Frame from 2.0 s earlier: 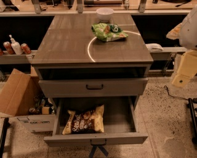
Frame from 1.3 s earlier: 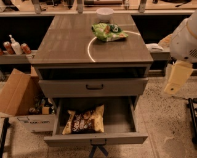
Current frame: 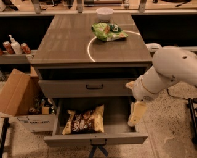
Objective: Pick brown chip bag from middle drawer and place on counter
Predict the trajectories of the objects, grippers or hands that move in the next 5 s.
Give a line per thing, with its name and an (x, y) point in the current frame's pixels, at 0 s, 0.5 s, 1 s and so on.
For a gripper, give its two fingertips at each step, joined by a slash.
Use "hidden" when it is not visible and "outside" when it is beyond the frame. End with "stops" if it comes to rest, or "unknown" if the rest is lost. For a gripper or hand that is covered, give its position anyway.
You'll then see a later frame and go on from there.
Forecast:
robot gripper: (126, 85)/(130, 125) (118, 97)/(121, 131) (113, 103)/(115, 136) (108, 106)/(109, 137) (103, 104)/(104, 134) (99, 103)/(100, 131) (95, 102)/(96, 130) (93, 104)/(93, 128) (90, 110)/(90, 123) (89, 114)/(89, 119) (89, 115)/(90, 118)

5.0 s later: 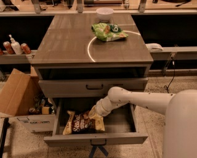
brown chip bag: (85, 121) (85, 121) (85, 121) (85, 121) (85, 121) (85, 121) (85, 122) (84, 121) (86, 120) (90, 118) (93, 117)
robot gripper: (89, 115)/(90, 118) (88, 114)/(89, 119) (87, 109)/(88, 124) (88, 104)/(90, 131) (88, 105)/(89, 132) (87, 106)/(88, 132) (85, 109)/(86, 130) (84, 114)/(85, 126) (86, 116)/(87, 122) (89, 115)/(90, 118) (94, 113)/(95, 116)

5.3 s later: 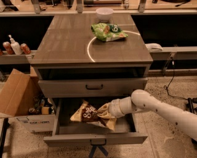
brown chip bag: (95, 116) (93, 113) (94, 105) (95, 94) (96, 90) (97, 78) (102, 62) (108, 45) (110, 36) (111, 37) (112, 39)
robot gripper: (98, 111)/(98, 115) (96, 109)/(96, 113) (97, 100)/(97, 105) (98, 88)/(99, 93) (99, 84)/(99, 89) (100, 70)/(101, 76) (105, 53)/(105, 58) (111, 36)/(111, 42) (115, 27)/(115, 34) (116, 27)/(115, 33) (117, 30)/(116, 36)

